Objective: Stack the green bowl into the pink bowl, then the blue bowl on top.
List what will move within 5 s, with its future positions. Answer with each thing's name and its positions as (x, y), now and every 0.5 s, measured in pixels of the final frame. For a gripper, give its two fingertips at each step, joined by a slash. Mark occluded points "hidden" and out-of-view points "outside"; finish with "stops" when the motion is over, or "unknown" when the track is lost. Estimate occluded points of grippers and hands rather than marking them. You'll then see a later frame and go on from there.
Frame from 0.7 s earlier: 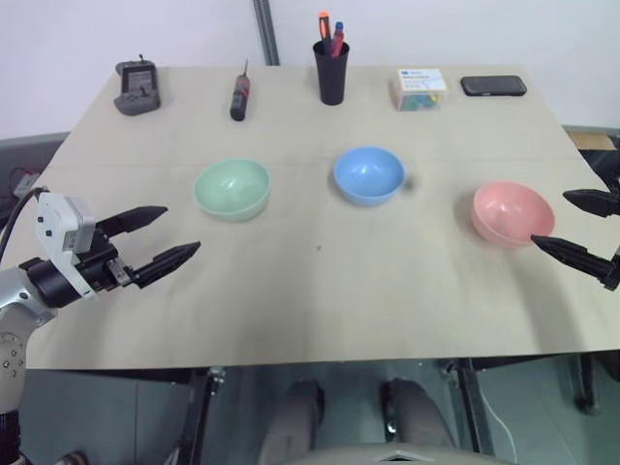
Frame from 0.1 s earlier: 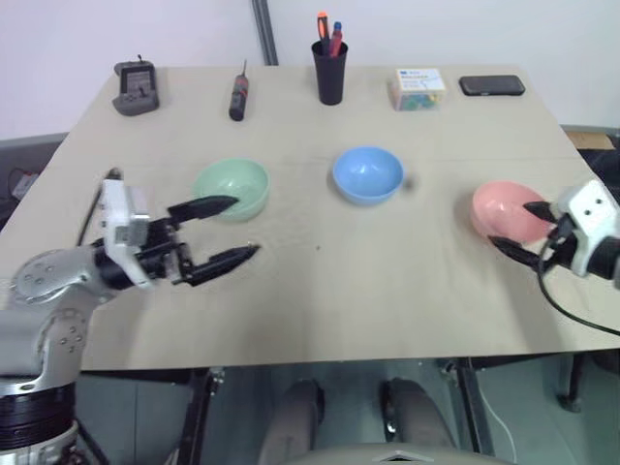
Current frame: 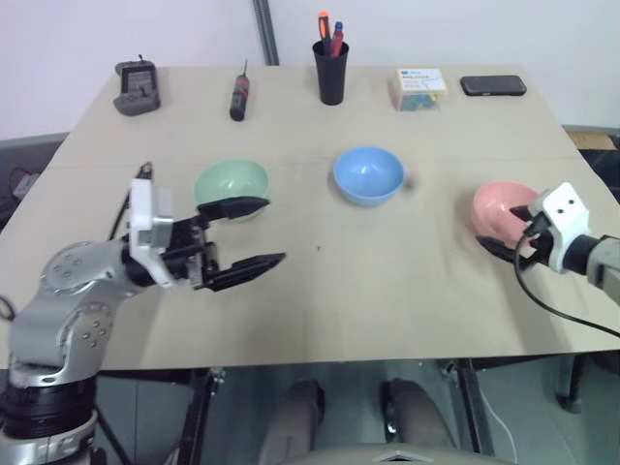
pink bowl: (512, 214) (485, 206) (457, 210) (427, 221) (397, 232) (401, 232) stops
green bowl: (232, 190) (232, 190) (232, 190) (232, 190) (232, 190) (297, 187) (378, 183) (399, 230) (403, 230) (407, 227) (407, 227)
left gripper: (270, 201)/(287, 255) (277, 205)/(294, 258) (270, 203)/(288, 252) (253, 198)/(273, 240) (235, 193)/(258, 228) (304, 206)/(316, 225) (377, 215)/(385, 229) (371, 198)/(371, 235) (331, 165)/(335, 202) (356, 176)/(351, 195) (357, 181)/(352, 193)
right gripper: (509, 209)/(475, 237) (478, 218)/(454, 231) (446, 211)/(425, 229) (414, 195)/(391, 230) (381, 178)/(357, 232) (429, 199)/(399, 246) (488, 228)/(450, 264) (482, 218)/(442, 257) (468, 206)/(430, 248) (482, 208)/(441, 248) (488, 210)/(444, 248)

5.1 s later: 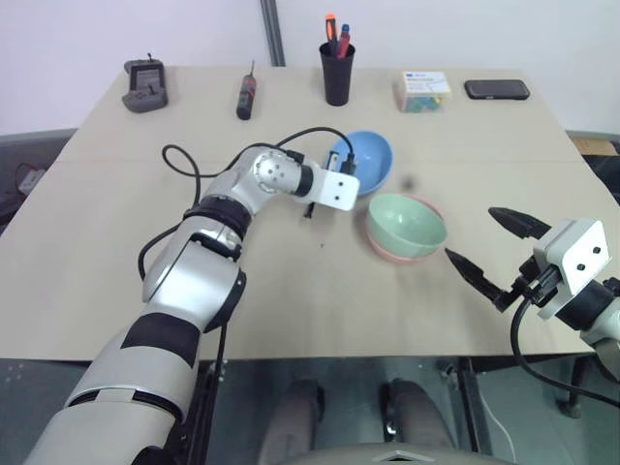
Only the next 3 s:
blue bowl: (360, 164) (368, 163) (365, 155) (362, 147) (372, 159) (393, 196) (405, 207)
left gripper: (356, 181)/(353, 193) (365, 165)/(362, 174) (366, 167)/(362, 178) (366, 169)/(362, 181) (375, 174)/(367, 193) (394, 187)/(377, 221) (399, 187)/(384, 226)
right gripper: (488, 210)/(445, 248) (499, 194)/(451, 230) (496, 194)/(449, 229) (494, 195)/(447, 228) (496, 198)/(449, 232) (504, 206)/(456, 241) (505, 207)/(457, 242)

